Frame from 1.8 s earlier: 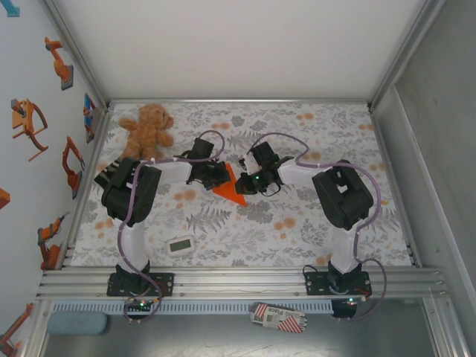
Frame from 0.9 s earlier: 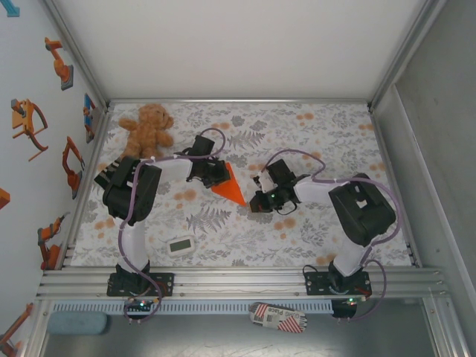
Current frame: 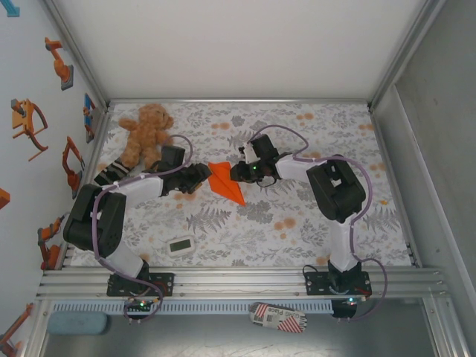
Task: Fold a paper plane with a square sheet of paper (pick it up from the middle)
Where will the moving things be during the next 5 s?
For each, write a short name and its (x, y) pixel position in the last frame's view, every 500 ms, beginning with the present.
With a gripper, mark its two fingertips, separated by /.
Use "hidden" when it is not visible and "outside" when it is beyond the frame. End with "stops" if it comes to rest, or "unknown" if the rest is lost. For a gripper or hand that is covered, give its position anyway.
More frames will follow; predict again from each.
orange folded paper: (225, 182) (223, 173) (214, 138) (215, 132) (215, 133) (206, 147) (199, 159) (206, 160) (213, 165) (214, 168) (216, 168)
robot's left gripper: (202, 182)/(211, 175) (203, 173)/(211, 165) (213, 148)/(218, 142) (221, 142)/(222, 140) (221, 140)/(222, 139) (214, 151)/(215, 151) (199, 170)/(200, 170) (207, 173)/(208, 173) (213, 175)/(216, 178) (232, 180)/(242, 183) (199, 177)/(213, 172)
robot's right gripper: (229, 177)/(233, 178) (229, 168)/(229, 168) (224, 134)/(224, 134) (224, 127)/(224, 128) (229, 126)/(229, 129) (261, 130)/(272, 135) (282, 146)/(294, 147) (295, 153)/(305, 156) (296, 152)/(306, 156) (295, 154)/(305, 158) (287, 155)/(298, 159)

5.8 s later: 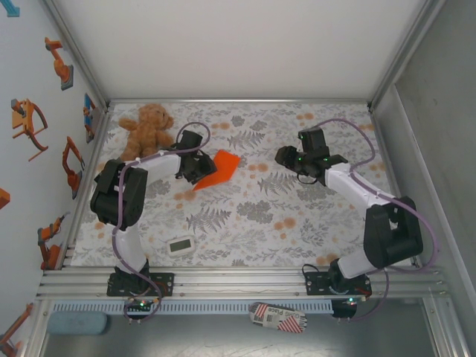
orange folded paper: (219, 170) (231, 173) (236, 175) (235, 174) (235, 174) (239, 173) (249, 173) (253, 173) (255, 175) stops
robot's left gripper: (204, 177)/(214, 172) (221, 185)/(227, 182) (221, 185)/(226, 183) (222, 185)/(226, 183) (221, 185)/(226, 183) (218, 171)/(227, 168) (233, 177)/(245, 180) (244, 179)/(253, 188) (249, 178)/(255, 185) (250, 182)/(256, 191) (251, 186)/(255, 194)
robot's right gripper: (278, 157)/(288, 161) (253, 174)/(260, 179) (245, 181)/(250, 186) (240, 178)/(244, 183) (239, 176)/(240, 177) (244, 175)/(244, 176) (255, 176)/(255, 176) (260, 175)/(261, 175) (261, 178)/(261, 178) stops

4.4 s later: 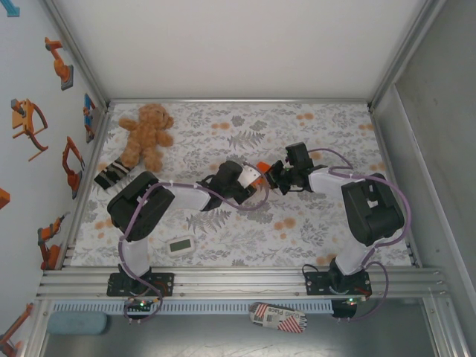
robot's left gripper: (250, 181)/(255, 188) (251, 186)/(255, 193) (252, 185)/(257, 193) (253, 187)/(256, 192) stops
robot's right gripper: (262, 180)/(262, 180) (262, 179)/(262, 179) (263, 180)/(263, 181) (263, 180)/(263, 181) (262, 175)/(268, 184) (274, 168)/(283, 178) (274, 169)/(283, 177) (267, 176)/(278, 182) (261, 177)/(272, 182) stops

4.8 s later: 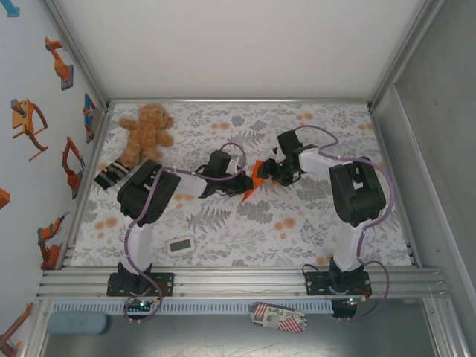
robot's left gripper: (256, 188)/(256, 188) (255, 188)/(258, 187) (251, 188)/(255, 187) (245, 191)/(252, 191) stops

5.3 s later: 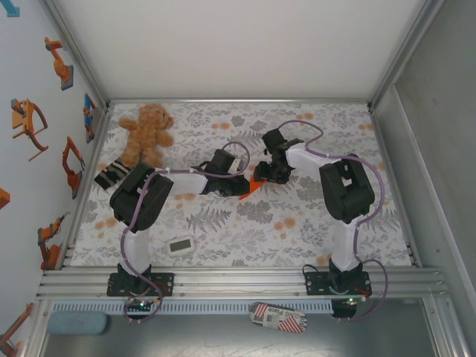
robot's right gripper: (259, 181)/(272, 183) (261, 174)/(274, 178) (253, 178)/(255, 179) (251, 181)/(253, 182) (252, 182)/(254, 183) (252, 182)/(254, 183) (252, 184)/(253, 184) (249, 184)/(251, 185) (248, 184)/(250, 185) (246, 181)/(249, 182) (246, 180)/(249, 181)

